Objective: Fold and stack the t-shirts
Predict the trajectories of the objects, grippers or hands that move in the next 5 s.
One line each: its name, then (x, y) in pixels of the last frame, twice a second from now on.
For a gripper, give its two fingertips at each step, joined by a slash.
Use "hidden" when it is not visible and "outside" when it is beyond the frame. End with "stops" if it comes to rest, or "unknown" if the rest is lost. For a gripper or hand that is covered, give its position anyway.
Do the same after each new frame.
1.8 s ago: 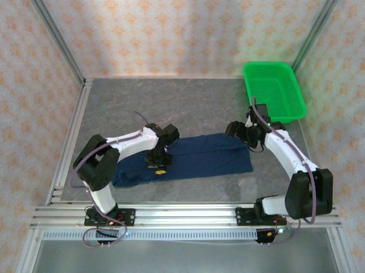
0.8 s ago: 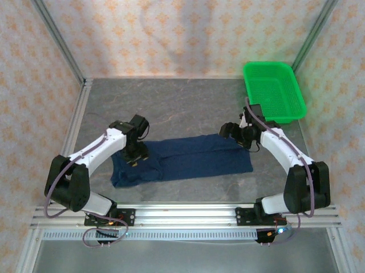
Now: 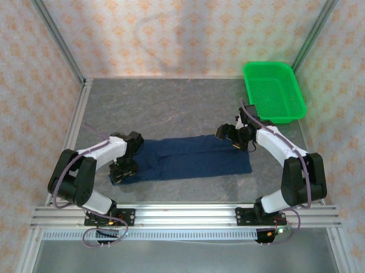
navy blue printed t-shirt: (181, 159) (181, 155) (181, 155) (180, 147) (167, 139) (157, 139) (156, 140) stops
robot's left gripper: (118, 180)/(128, 176) (113, 169)/(127, 162) (123, 158)/(133, 153) (130, 142)/(137, 138) (143, 102)/(149, 99) (148, 96)/(156, 90) (119, 84)/(134, 72) (125, 174)/(138, 165) (128, 185)/(138, 180) (129, 190)/(135, 186) (132, 189)/(132, 188)
robot's right gripper: (219, 136)/(233, 144) (219, 137)/(234, 144) (224, 141)/(235, 145) (230, 152)/(234, 154) (193, 163)/(198, 165) (149, 177)/(159, 183) (165, 151)/(180, 158) (178, 176)/(189, 180) (165, 151)/(175, 154) (175, 149)/(184, 153) (171, 186)/(180, 188)

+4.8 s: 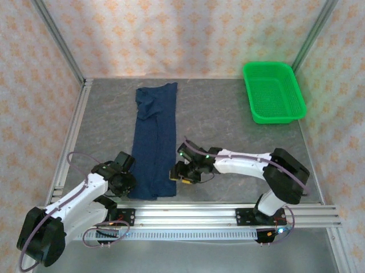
navy blue printed t-shirt: (155, 143) (155, 142) (156, 142) (156, 142) (157, 134) (158, 126) (159, 117) (160, 112) (160, 112) (161, 112) (163, 119)
robot's left gripper: (130, 190)/(132, 188) (132, 188)/(132, 188) (140, 186)/(140, 186) (139, 182)/(139, 182) (141, 150)/(141, 150) (136, 130)/(136, 130) (141, 121)/(147, 115) (122, 94)/(129, 81) (145, 141)/(146, 140) (152, 125)/(152, 125) (148, 97)/(151, 94)
robot's right gripper: (173, 177)/(183, 180) (167, 188)/(176, 190) (167, 188)/(168, 188) (172, 183)/(172, 183) (170, 143)/(170, 143) (174, 131)/(174, 131) (165, 114)/(172, 120) (176, 92)/(182, 99) (171, 127)/(171, 127) (170, 128)/(170, 128) (166, 141)/(166, 141)

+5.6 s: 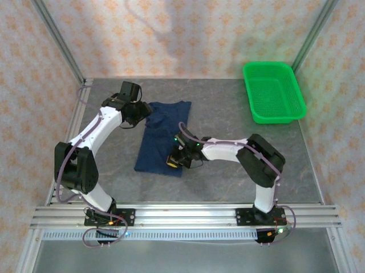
navy blue printed t-shirt: (164, 138) (164, 138) (164, 138) (164, 138) (164, 138) (164, 138) (163, 137) (163, 136) (164, 134) (165, 131) (165, 128)
robot's left gripper: (140, 118)/(148, 113) (148, 119)/(155, 115) (133, 133)/(146, 126) (128, 176)/(141, 168) (131, 175)/(141, 167) (136, 171)/(142, 165) (138, 166)/(138, 166) (136, 162)/(136, 162) (139, 134)/(139, 134) (137, 121)/(137, 121) (141, 113)/(141, 113)
robot's right gripper: (169, 163)/(170, 163) (168, 158)/(169, 158) (175, 161)/(182, 165) (181, 169)/(191, 177) (174, 169)/(183, 176) (173, 170)/(178, 174) (177, 170)/(177, 170) (172, 168)/(172, 168) (174, 133)/(174, 133) (177, 120)/(177, 120) (178, 114)/(178, 114)

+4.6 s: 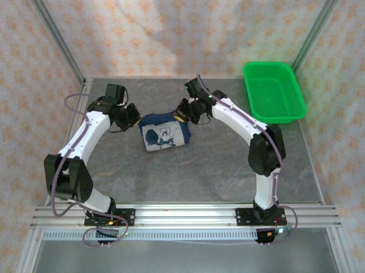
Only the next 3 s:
navy blue printed t-shirt: (165, 131) (165, 127) (165, 126) stops
robot's left gripper: (139, 120)/(139, 120) (141, 112)/(141, 112) (143, 82)/(150, 73) (119, 81)/(133, 69) (102, 133)/(121, 121) (95, 146)/(114, 136) (103, 133)/(123, 128)
robot's right gripper: (177, 118)/(177, 118) (177, 113)/(177, 113) (183, 93)/(187, 99) (197, 89)/(208, 99) (225, 130)/(242, 139) (255, 141)/(276, 149) (255, 131)/(273, 139)

